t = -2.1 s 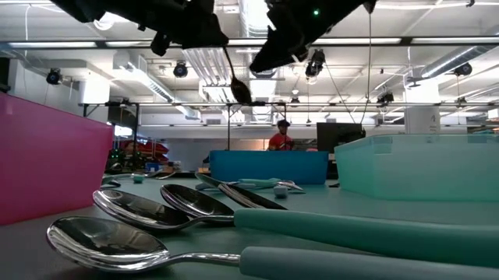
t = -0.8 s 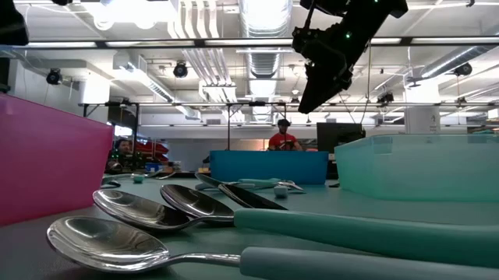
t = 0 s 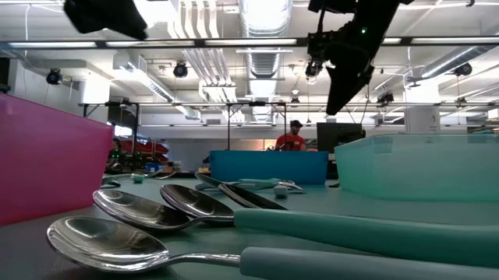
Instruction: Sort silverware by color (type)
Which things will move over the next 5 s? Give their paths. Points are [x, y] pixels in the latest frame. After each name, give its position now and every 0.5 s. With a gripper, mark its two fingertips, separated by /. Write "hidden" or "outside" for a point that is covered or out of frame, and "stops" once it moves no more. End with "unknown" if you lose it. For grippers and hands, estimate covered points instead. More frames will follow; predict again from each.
robot's left gripper: [148, 36]/[149, 28] [206, 72]/[207, 67] [233, 54]/[231, 49] [234, 58]/[235, 54] [232, 64]/[233, 61] [229, 70]/[230, 68] [229, 70]/[230, 67] [224, 78]/[226, 76] stops
robot's right gripper: [330, 114]/[332, 114] [348, 100]/[350, 101] [370, 130]/[370, 128] [401, 164]/[395, 162] [395, 183]/[388, 181] [395, 185]/[392, 185] [399, 172]/[399, 172] [394, 152]/[394, 152] [411, 155]/[411, 156] [417, 156]/[417, 156] [421, 165]/[414, 166]

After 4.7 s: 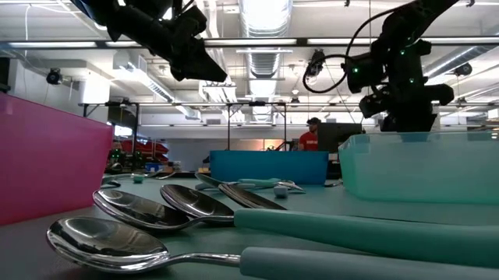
robot's left gripper: [223, 80]/[225, 77] [224, 80]/[225, 77] [224, 79]/[225, 76] [225, 77]/[226, 74] [232, 64]/[233, 61] [234, 49]/[235, 45] [244, 55]/[247, 51] [247, 48]/[249, 44] [245, 51]/[248, 47] [252, 37]/[254, 33] [252, 50]/[255, 46]
robot's right gripper: [417, 157]/[416, 157] [418, 173]/[409, 172] [424, 190]/[417, 190] [416, 187]/[415, 187] [339, 129]/[340, 129] [266, 66]/[266, 66] [254, 74]/[254, 74] [252, 71]/[252, 71] [253, 64]/[253, 64] [250, 61]/[250, 61] [253, 59]/[253, 59]

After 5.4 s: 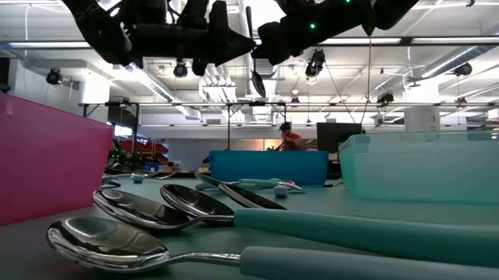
gray-handled spoon: [254, 54] [253, 57] [260, 61] [236, 49] [134, 33] hidden hidden hidden hidden hidden hidden
robot's left gripper: [250, 48]/[253, 44] [255, 35]/[257, 32] [255, 39]/[255, 39] [234, 28]/[234, 28] [163, 1]/[163, 1] [21, 49]/[21, 49] outside outside [126, 85]/[112, 78] [219, 120]/[219, 120] [253, 153]/[257, 154]
robot's right gripper: [252, 56]/[252, 56] [252, 59]/[252, 59] [256, 61]/[259, 60] [292, 53]/[296, 54] [333, 91]/[336, 91] [343, 123]/[344, 121] [338, 121]/[341, 119] [335, 118]/[338, 116] [334, 117]/[337, 116] [338, 119]/[341, 118] [347, 122]/[349, 120]

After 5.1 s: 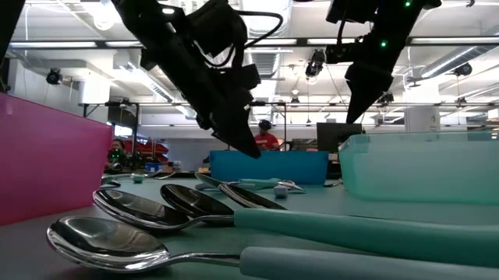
green-handled spoon: [239, 182] [237, 182] [235, 183] [228, 148] [221, 113] [224, 89] [235, 72] [246, 67] [264, 73] [279, 78] hidden
blue-handled spoon: [283, 189] [283, 189] [283, 189] [276, 189] [269, 188] stops
robot's left gripper: [253, 154]/[257, 155] [246, 167]/[253, 166] [249, 187]/[257, 187] [249, 188]/[250, 188] [243, 117]/[245, 116] [225, 77]/[227, 75] [247, 70]/[249, 69] [260, 63]/[261, 62] [261, 61]/[264, 58] [258, 69]/[261, 65] [238, 111]/[238, 108]
robot's right gripper: [349, 123]/[351, 121] [350, 123]/[351, 121] [351, 123]/[352, 121] [352, 124]/[353, 121] [339, 128]/[342, 126] [274, 78]/[280, 85] [265, 60]/[270, 68] [264, 51]/[269, 59] [262, 43]/[263, 46] [290, 52]/[292, 54] [367, 88]/[367, 89]

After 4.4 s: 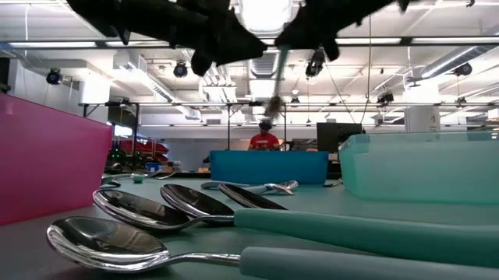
blue-handled spoon: [248, 187] [248, 187] [248, 187] [248, 187] [248, 187] [246, 177] [244, 161] [245, 103] [234, 56] [243, 42] [249, 38]
robot's left gripper: [262, 55]/[265, 50] [243, 105]/[245, 102] [205, 135]/[201, 134] [226, 171]/[222, 172] [231, 182]/[228, 184] [220, 205]/[217, 207] [214, 183]/[213, 183] [233, 110]/[233, 109] [229, 65]/[230, 64] [241, 46]/[242, 44] [251, 39]/[251, 37]
robot's right gripper: [275, 46]/[276, 47] [350, 75]/[351, 77] [411, 128]/[409, 129] [409, 111]/[404, 115] [404, 108]/[399, 112] [404, 109]/[399, 113] [404, 109]/[400, 112] [366, 110]/[364, 110] [262, 48]/[268, 60] [247, 25]/[253, 44] [246, 29]/[252, 46]

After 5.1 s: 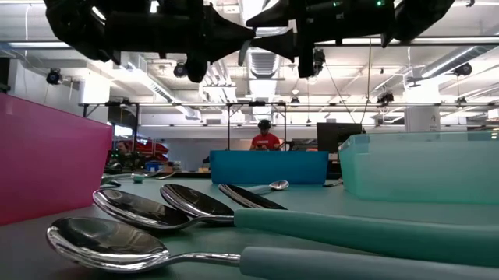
blue-handled spoon: [263, 188] [263, 188] [263, 188] [263, 188] [263, 188] [263, 188] [263, 188] [263, 188] [264, 189] [258, 179] [240, 158]
robot's left gripper: [254, 38]/[254, 35] [257, 44]/[259, 39] [255, 49]/[259, 39] [250, 87]/[254, 78] [233, 124]/[236, 116] [241, 131]/[244, 121] [246, 140]/[252, 135] [257, 177]/[267, 176] [252, 194]/[264, 197] [254, 205]/[256, 205] [224, 148]/[225, 148]
robot's right gripper: [246, 30]/[252, 45] [248, 35]/[249, 37] [249, 46]/[250, 47] [278, 101]/[278, 101] [280, 136]/[287, 135] [297, 117]/[304, 118] [322, 120]/[328, 120] [334, 122]/[338, 122] [336, 123]/[340, 122] [342, 125]/[345, 124] [334, 112]/[338, 114]

